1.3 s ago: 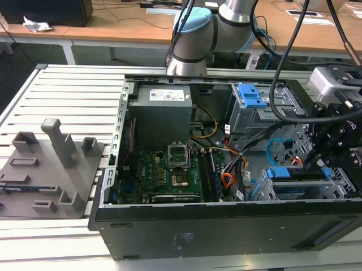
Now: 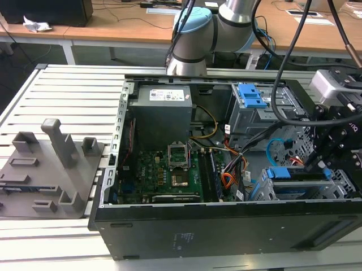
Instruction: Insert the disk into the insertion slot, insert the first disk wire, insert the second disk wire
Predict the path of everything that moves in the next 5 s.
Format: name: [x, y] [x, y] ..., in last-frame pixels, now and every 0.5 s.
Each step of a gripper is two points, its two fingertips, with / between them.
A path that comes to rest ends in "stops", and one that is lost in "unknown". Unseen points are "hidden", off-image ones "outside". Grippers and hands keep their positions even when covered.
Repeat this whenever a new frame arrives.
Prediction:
gripper: [310, 163]/[312, 167] [309, 164]/[311, 168] [308, 165]/[311, 169] [308, 166]/[310, 170] [308, 166]/[310, 170] [309, 162]/[313, 169] [316, 156]/[318, 159] [320, 154]/[320, 155] [317, 154]/[317, 155] [309, 155]/[309, 155] [302, 155]/[302, 155]

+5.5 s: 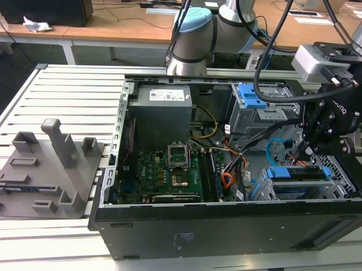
gripper: [299, 155]/[299, 155] [299, 155]/[299, 155] [299, 155]/[299, 155] [299, 155]/[299, 155] [298, 153]/[300, 157] [295, 147]/[303, 163] [294, 145]/[302, 161] [290, 137]/[297, 152] [290, 137]/[297, 151] [288, 137]/[295, 151] [286, 137]/[293, 151]

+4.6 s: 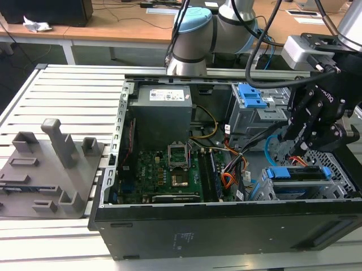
gripper: [288, 137]/[295, 151] [286, 137]/[293, 151] [285, 137]/[292, 151] [286, 134]/[294, 148] [284, 132]/[292, 146] [280, 134]/[289, 148] [279, 135]/[288, 149] [279, 136]/[288, 149] [282, 141]/[284, 144] stops

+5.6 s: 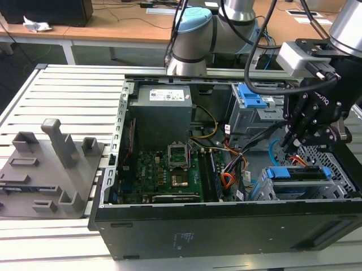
blue SATA cable: [277, 148] [278, 149] [278, 151] [279, 152] [280, 154] [281, 155] [282, 156] stops
gripper: [286, 145]/[288, 147] [287, 147]/[289, 150] [288, 149]/[290, 152] [290, 154]/[292, 157] [292, 158]/[294, 161] [295, 162]/[297, 165] [296, 165]/[297, 168] [296, 165]/[297, 168] [295, 163]/[296, 166] stops

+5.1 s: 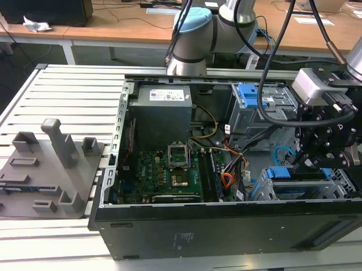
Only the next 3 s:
gripper: [297, 162]/[298, 165] [296, 163]/[298, 166] [296, 166]/[297, 169] [295, 164]/[298, 171] [299, 158]/[303, 165] [306, 152]/[306, 152] [309, 149]/[309, 149]

